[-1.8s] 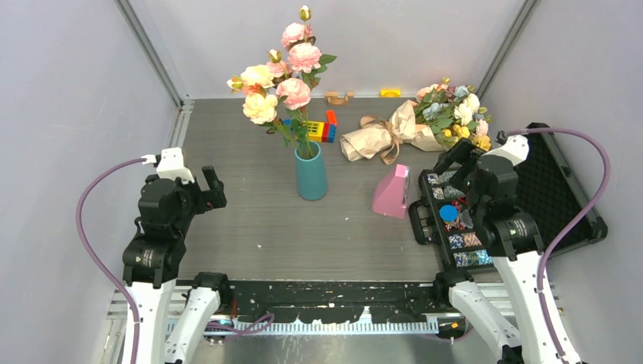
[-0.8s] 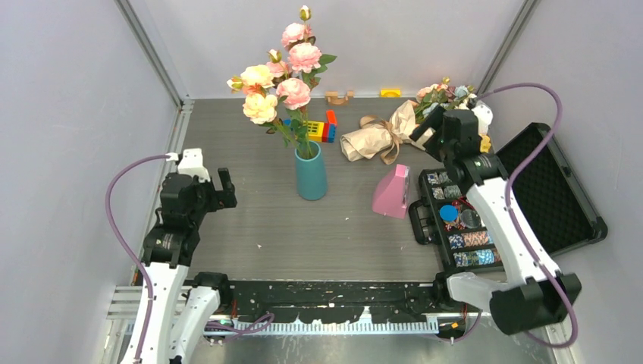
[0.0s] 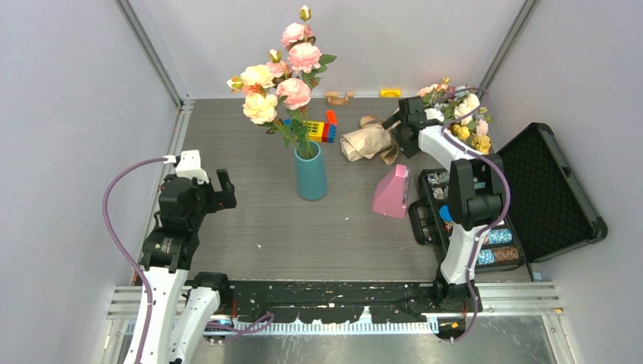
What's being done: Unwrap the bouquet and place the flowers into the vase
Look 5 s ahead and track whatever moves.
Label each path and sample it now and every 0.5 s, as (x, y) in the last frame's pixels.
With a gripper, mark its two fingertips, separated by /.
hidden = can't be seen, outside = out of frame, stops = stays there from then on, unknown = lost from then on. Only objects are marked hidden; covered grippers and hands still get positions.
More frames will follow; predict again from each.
paper-wrapped flower bouquet: (422, 125) (426, 127) (430, 129) (434, 131) (433, 130) (433, 129) stops
tan ribbon: (385, 138) (390, 140) (395, 142) (400, 145) (397, 143) (395, 142) (397, 141) (398, 139) stops
robot's right gripper: (387, 129)/(402, 149) (388, 126)/(400, 148) (401, 131)/(406, 144) (420, 139)/(428, 153) (398, 141)/(412, 159) (392, 139)/(404, 158) (402, 139)/(411, 159) (410, 129)/(419, 150) (408, 135)/(418, 156) (406, 132)/(412, 149) (408, 137)/(409, 139)

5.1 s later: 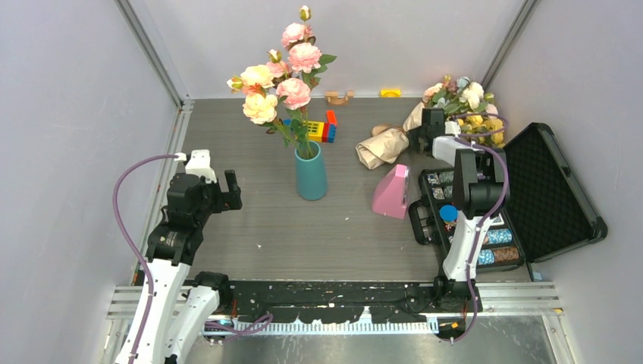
paper-wrapped flower bouquet: (435, 124) (435, 109) (419, 96) (394, 100) (381, 127) (373, 152) (367, 169) (360, 181) (357, 187) stops
tan ribbon: (399, 134) (402, 123) (387, 123) (365, 141) (356, 173) (350, 198) (344, 212) stops
robot's left gripper: (207, 190)/(240, 188) (209, 190)/(241, 189) (216, 190)/(247, 191) (230, 191)/(259, 195) (238, 193)/(266, 198) (253, 200)/(278, 202) (264, 212)/(287, 214) (274, 220)/(295, 223) (280, 227)/(300, 230) (290, 233)/(308, 234) (298, 242)/(319, 242)
robot's right gripper: (409, 135)/(409, 138) (406, 122)/(408, 125) (399, 115)/(402, 118) (367, 132)/(370, 134) (366, 167)/(370, 169) (357, 195)/(361, 196) (352, 202)/(356, 203) (348, 205)/(355, 207) (348, 203)/(366, 207) (367, 204)/(384, 209) (384, 211)/(400, 219)

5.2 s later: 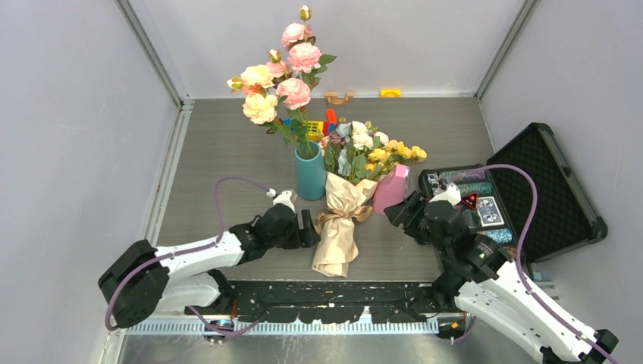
robot's left gripper: (299, 238)/(319, 237) (311, 231)/(319, 229) (312, 220)/(312, 220) (309, 215)/(309, 215) (303, 210)/(315, 214) (313, 224)/(324, 226) (317, 221)/(326, 222) (324, 221)/(329, 222) (326, 216)/(326, 216) (323, 213)/(323, 213) (335, 214)/(338, 216)
robot's right gripper: (385, 210)/(401, 218) (387, 208)/(402, 215) (380, 206)/(394, 212) (376, 206)/(391, 212) (371, 207)/(385, 213) (369, 209)/(382, 215) stops

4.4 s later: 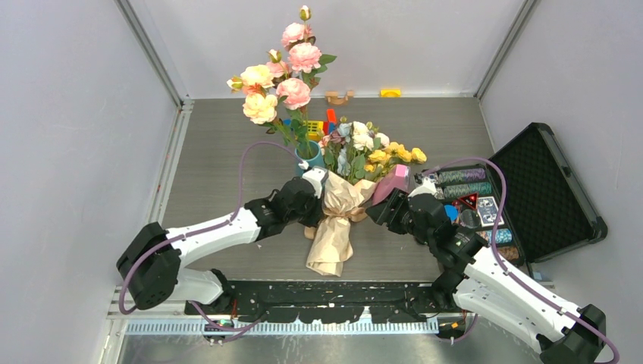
robot's left gripper: (322, 214)/(323, 214) (335, 212)/(337, 214) (316, 213)/(333, 225) (316, 221)/(333, 234) (323, 219)/(337, 230) (328, 221)/(334, 225) (330, 217)/(331, 217) (329, 214)/(329, 214) (322, 216)/(322, 216) stops
robot's right gripper: (367, 211)/(380, 216) (367, 213)/(380, 217) (368, 214)/(381, 219) (367, 216)/(380, 221) (367, 216)/(379, 220) (367, 216)/(379, 220) (368, 217)/(380, 221) (365, 214)/(376, 218) (363, 219)/(373, 223) (358, 225)/(368, 227) (356, 224)/(364, 226)

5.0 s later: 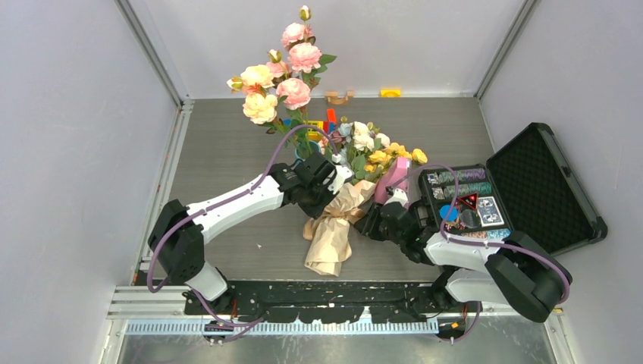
robot's right gripper: (356, 223)/(364, 225) (359, 222)/(361, 223) (360, 220)/(360, 220) (361, 224)/(368, 224) (362, 222)/(370, 222) (364, 214)/(374, 214) (354, 217)/(363, 217) (353, 215)/(360, 214) (355, 216)/(355, 216) (351, 220)/(354, 220) (352, 213)/(367, 210)

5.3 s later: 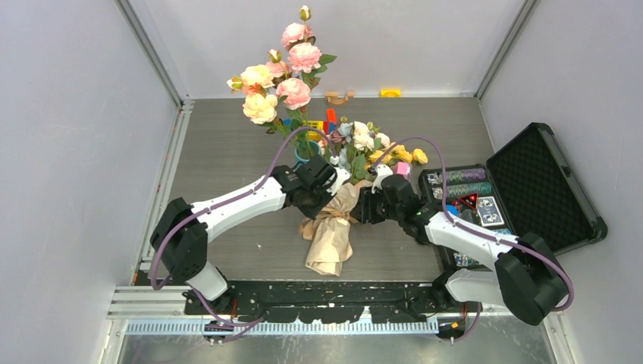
tan ribbon: (333, 217) (333, 217) (333, 217) (333, 217) (334, 217) (335, 217) (335, 217) (335, 217) (337, 216) (341, 215) (345, 215)
robot's right gripper: (351, 214)/(360, 212) (349, 224)/(355, 223) (333, 233)/(338, 232) (333, 229)/(344, 229) (346, 208)/(360, 207) (353, 209)/(364, 211) (352, 209)/(359, 210) (356, 212)/(357, 212) (363, 210)/(363, 210) (372, 209)/(372, 209) (383, 208)/(383, 208)

